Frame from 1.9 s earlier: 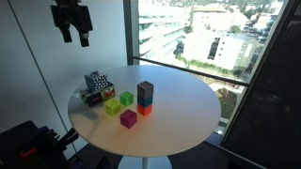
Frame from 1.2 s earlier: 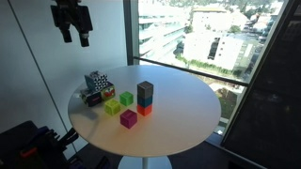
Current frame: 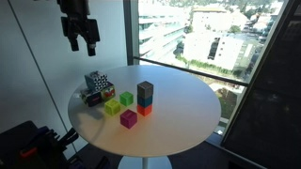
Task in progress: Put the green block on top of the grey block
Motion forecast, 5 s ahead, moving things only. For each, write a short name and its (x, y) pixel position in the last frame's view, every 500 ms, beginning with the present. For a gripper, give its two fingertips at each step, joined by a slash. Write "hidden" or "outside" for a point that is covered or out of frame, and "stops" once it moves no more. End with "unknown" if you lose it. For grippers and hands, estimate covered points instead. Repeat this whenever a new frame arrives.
gripper: (91, 56)/(76, 52) (99, 62)/(84, 57) (104, 65)/(89, 60) (104, 65)/(89, 60) (108, 69)/(95, 63) (113, 75)/(100, 70) (116, 81)/(103, 76) (121, 85)/(109, 80) (125, 89)/(113, 84) (128, 92)/(116, 87) (130, 95)/(119, 90)

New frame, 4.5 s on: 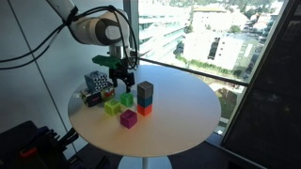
green block: (127, 99) (127, 99) (127, 99) (127, 99) (127, 99) (127, 99) (127, 98) (128, 98) (129, 95) (129, 89) (129, 83)
gripper: (128, 92)/(116, 88) (130, 95)/(119, 90) (131, 96)/(120, 91) (131, 96)/(121, 91) (131, 97)/(120, 92) (131, 98)/(121, 93) (133, 99)/(122, 94) (131, 99)/(125, 96) (132, 95)/(126, 92) (132, 90)/(126, 87) (132, 83)/(126, 81)

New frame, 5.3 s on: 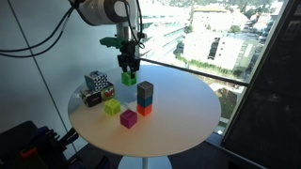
green block: (129, 79) (132, 74) (138, 73) (143, 75) (144, 77) (145, 79) stops
gripper: (133, 79)/(126, 76) (136, 73)/(129, 71) (142, 72)/(135, 70) (147, 74)/(140, 72) (149, 76)/(141, 74) (149, 78)/(142, 76) (153, 79)/(139, 75) (152, 76)/(138, 72) (146, 70)/(132, 66) (135, 65)/(121, 61) (125, 62)/(111, 58)

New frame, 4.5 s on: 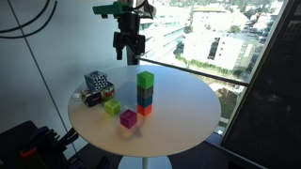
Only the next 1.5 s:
gripper: (134, 65)/(120, 60) (124, 62)/(110, 57) (118, 56)/(104, 50) (118, 53)/(105, 48)

